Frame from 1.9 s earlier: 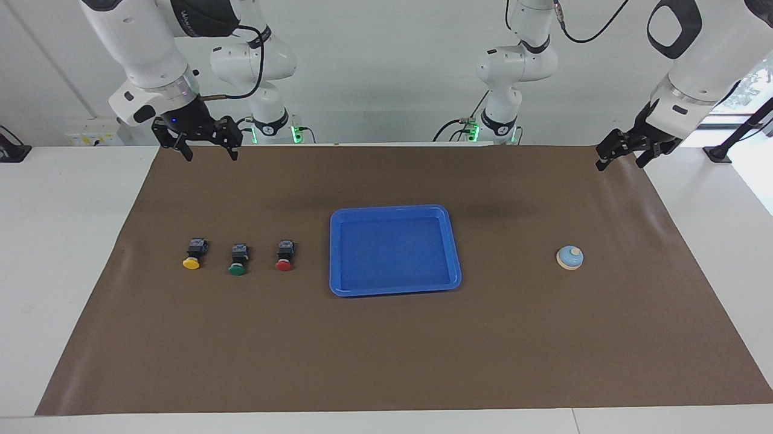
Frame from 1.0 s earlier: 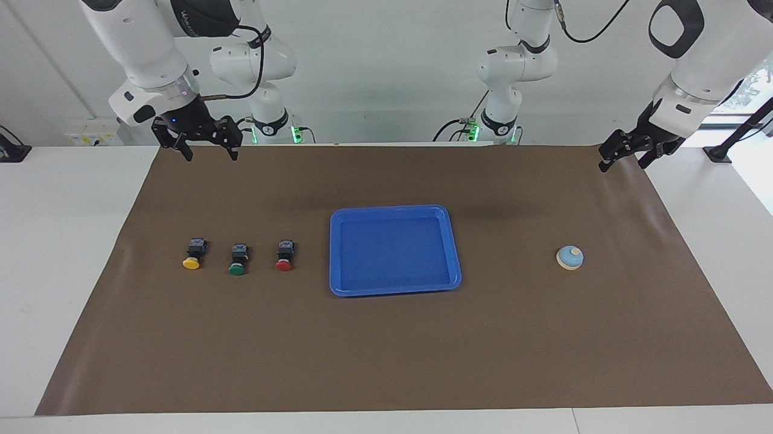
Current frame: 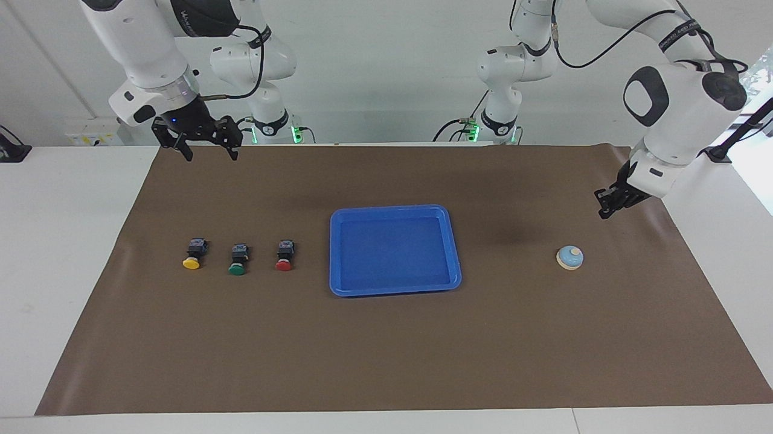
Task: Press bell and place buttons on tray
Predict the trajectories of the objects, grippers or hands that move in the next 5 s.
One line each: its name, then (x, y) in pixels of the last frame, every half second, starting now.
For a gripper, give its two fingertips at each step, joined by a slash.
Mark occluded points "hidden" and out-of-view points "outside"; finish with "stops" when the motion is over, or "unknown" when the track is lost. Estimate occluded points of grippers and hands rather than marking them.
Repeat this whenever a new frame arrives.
robot's left gripper: (607, 214)/(607, 214) (591, 238)/(591, 238) (580, 246)/(581, 246) (579, 250)/(579, 249) (592, 230)/(604, 228) (590, 191)/(624, 187) (588, 166)/(623, 162) (576, 166)/(612, 164) (583, 175)/(619, 171) stops
robot's right gripper: (191, 157)/(233, 157) (191, 157)/(233, 157) (191, 157)/(233, 157) (191, 157)/(233, 157) (191, 157)/(233, 157) (184, 160)/(226, 159) (159, 212)/(197, 213) (173, 242)/(208, 244) (170, 247)/(204, 246) (177, 250)/(205, 249) (191, 253)/(206, 252)

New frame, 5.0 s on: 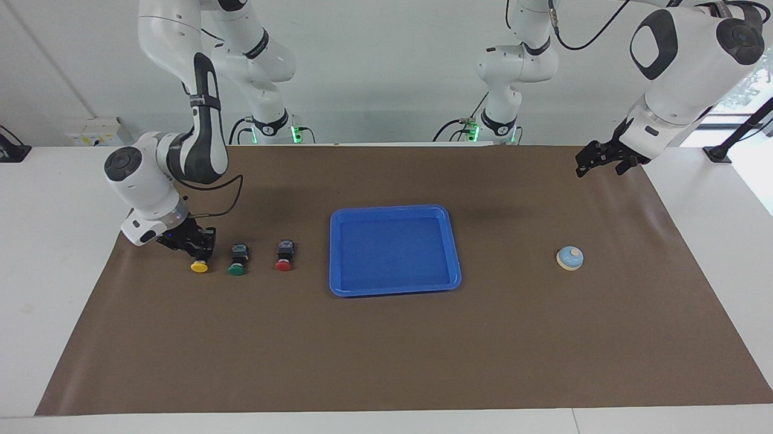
yellow push button: (201, 257) (270, 248) (335, 248) (352, 252) stops
green push button: (239, 259) (239, 259) (239, 259) (239, 259) (239, 259) (239, 259) (239, 259) (239, 259) (241, 259) (243, 258) (330, 243)
robot's right gripper: (193, 253)/(208, 253) (262, 244)/(278, 244) (342, 242)/(357, 243) (343, 247)/(364, 249) (318, 245)/(352, 246) (218, 240)/(254, 240) (209, 248)/(242, 249) (222, 253)/(255, 253) (235, 255)/(257, 256) (237, 256)/(251, 256) (324, 239)/(339, 239)

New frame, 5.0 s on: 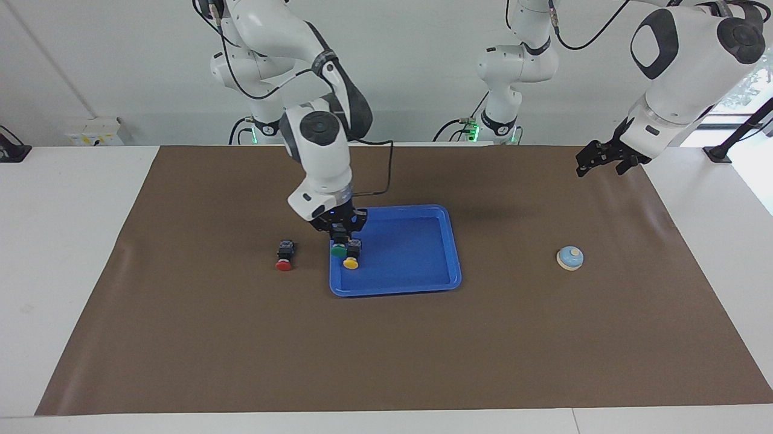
green push button: (339, 241) (377, 250) (381, 252) (386, 250) stops
red push button: (285, 256) (285, 256) (285, 256) (285, 256) (285, 256) (285, 256) (285, 256) (285, 256) (285, 256) (299, 257) (372, 241)
robot's right gripper: (333, 238)/(348, 238) (370, 249)/(384, 250) (373, 248)/(387, 248) (381, 245)/(395, 245) (372, 242)/(399, 243) (302, 248)/(339, 250) (268, 258)/(302, 260) (271, 250)/(303, 252) (276, 248)/(298, 249) (291, 251)/(305, 251) (375, 230)/(390, 230)

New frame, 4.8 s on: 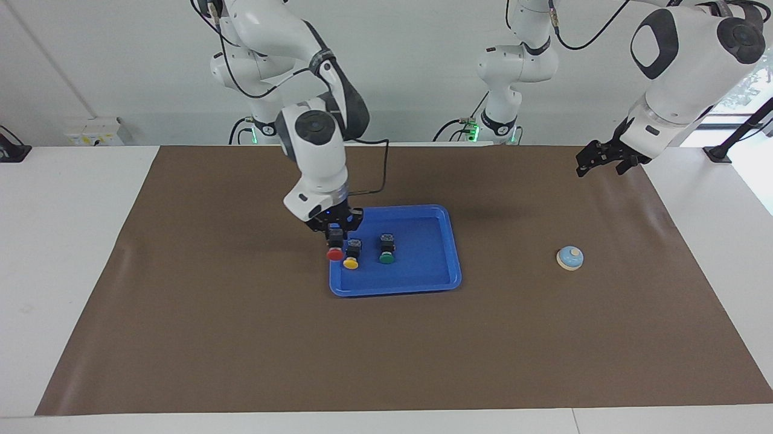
red push button: (336, 244) (412, 238) (417, 242) stops
robot's right gripper: (332, 237)/(347, 236) (404, 232)/(418, 232) (410, 237)/(425, 237) (409, 239)/(422, 239) (403, 238)/(426, 238) (364, 214)/(402, 215) (247, 175)/(291, 172) (173, 167)/(217, 168) (160, 168)/(204, 170) stops

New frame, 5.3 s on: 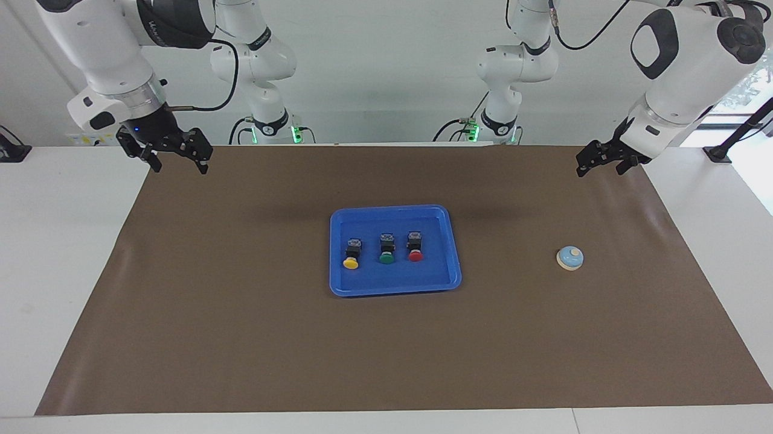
robot's left gripper: (584, 172)/(620, 169) (584, 174)/(619, 170) (599, 201)/(604, 200) (589, 234)/(590, 234) (583, 248)/(583, 248) (579, 250)/(579, 249) (590, 237)/(597, 236) (586, 215)/(620, 210) (588, 190)/(622, 184) (580, 175)/(615, 171) (579, 172)/(614, 167)

